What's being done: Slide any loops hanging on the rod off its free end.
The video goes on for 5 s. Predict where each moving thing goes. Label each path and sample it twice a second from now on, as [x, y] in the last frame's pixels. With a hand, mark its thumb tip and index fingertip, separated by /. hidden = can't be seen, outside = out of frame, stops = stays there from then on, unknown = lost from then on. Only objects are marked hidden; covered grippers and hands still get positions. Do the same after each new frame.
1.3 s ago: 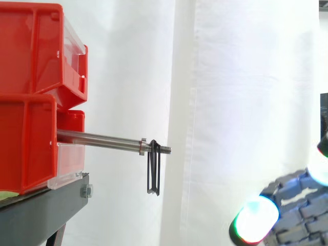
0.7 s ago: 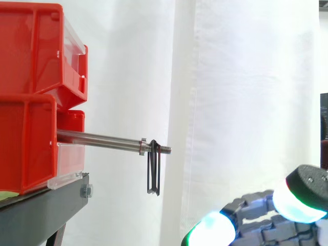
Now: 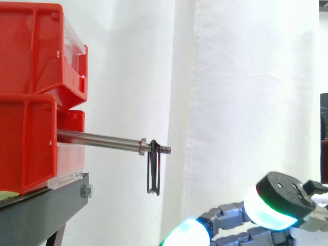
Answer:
robot hand with glowing fingertips: [257, 208]/[184, 244] [233, 218]/[162, 245] [210, 229]/[140, 245] [191, 232]/[122, 242] [192, 204]/[125, 220] [193, 177]/[128, 199] [194, 168]/[130, 192] [195, 164]/[132, 188] [195, 164]/[134, 187] [191, 177]/[131, 195] [178, 177]/[121, 192]

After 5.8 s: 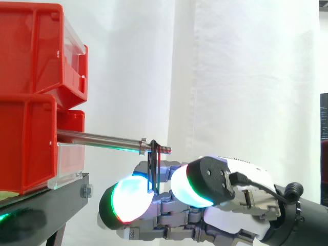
black rubber loop: [151, 167] [151, 167] [151, 167] [150, 166] [151, 166] [153, 164] [166, 163] [197, 168] [229, 172] [224, 162] [229, 165]
black rubber loop: [154, 167] [154, 167] [153, 167] [152, 166] [153, 166] [155, 165] [168, 163] [200, 167] [231, 171] [227, 161] [231, 164]
black rubber loop: [157, 168] [157, 168] [156, 168] [155, 167] [155, 167] [157, 165] [171, 164] [202, 167] [234, 171] [230, 160] [232, 163]
threaded steel rod: [112, 142] [112, 142] [112, 142] [112, 142] [112, 142] [112, 142] [113, 144] [116, 149] [118, 154] stops
robot hand with glowing fingertips: [181, 184]/[130, 201] [174, 172]/[128, 186] [170, 176]/[129, 189] [166, 176]/[135, 190] [163, 176]/[137, 191] [165, 174]/[140, 188] [180, 171]/[156, 186] [212, 171]/[191, 190] [244, 171]/[225, 193] [245, 155]/[224, 179] [247, 156]/[229, 179]

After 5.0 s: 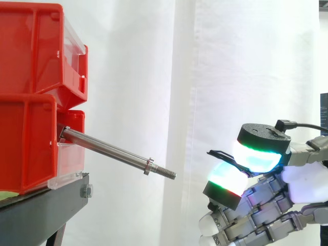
black rubber loop: [229, 165] [235, 168] [240, 172] [244, 173] [244, 173] [245, 173] [250, 172] [251, 155] [251, 164] [251, 191] [251, 219]
robot hand with glowing fingertips: [247, 156]/[229, 179] [253, 164]/[229, 180] [259, 171]/[230, 181] [260, 173]/[231, 181] [254, 168]/[232, 181] [243, 147]/[232, 181] [250, 149]/[236, 180] [251, 139]/[237, 165] [252, 151]/[237, 174] [252, 177]/[238, 198] [253, 204]/[238, 222]

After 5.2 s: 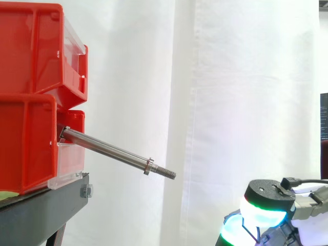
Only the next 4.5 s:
black rubber loop: [251, 230] [254, 231] [256, 237] [253, 236] [255, 236] [260, 243] [259, 240] stops
robot hand with glowing fingertips: [253, 214]/[238, 232] [249, 209]/[241, 234] [249, 216]/[243, 238] [248, 213]/[241, 235] [249, 213]/[243, 236] [254, 222]/[249, 245] [253, 218]/[247, 242] stops

